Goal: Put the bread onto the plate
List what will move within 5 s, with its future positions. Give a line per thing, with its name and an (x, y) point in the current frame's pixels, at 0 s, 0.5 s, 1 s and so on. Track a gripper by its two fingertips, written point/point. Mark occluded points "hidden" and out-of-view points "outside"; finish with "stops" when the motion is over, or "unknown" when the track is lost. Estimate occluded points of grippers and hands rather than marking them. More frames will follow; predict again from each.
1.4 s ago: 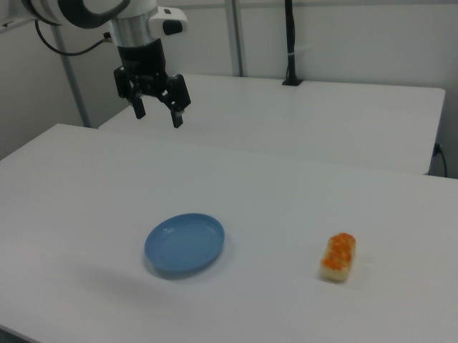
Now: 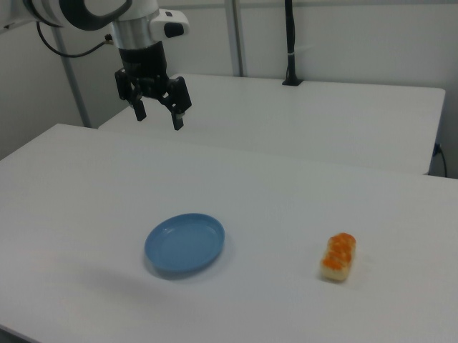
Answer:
orange-topped bread: (339, 257) (339, 257) (339, 257) (339, 257) (339, 257) (339, 257) (339, 257) (338, 256) (336, 253) (334, 250) (276, 234)
gripper: (178, 128)/(144, 120) (178, 128)/(144, 120) (178, 128)/(144, 120) (193, 134)/(156, 131) (241, 162)/(204, 159) (314, 206)/(276, 200) (334, 234)/(299, 222) (345, 238)/(312, 226) (352, 248)/(322, 237) (344, 238)/(337, 236) (277, 187)/(270, 185)

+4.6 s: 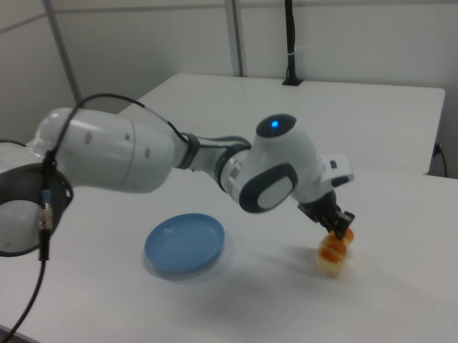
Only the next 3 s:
orange-topped bread: (334, 250) (269, 232) (203, 214) (172, 211) (184, 229) (187, 236) (187, 240)
gripper: (341, 235)/(334, 233) (265, 181)/(257, 178) (183, 172)/(177, 170) (179, 209)/(173, 208) (192, 220)/(186, 219) (201, 225)/(185, 223) (216, 207)/(192, 203)

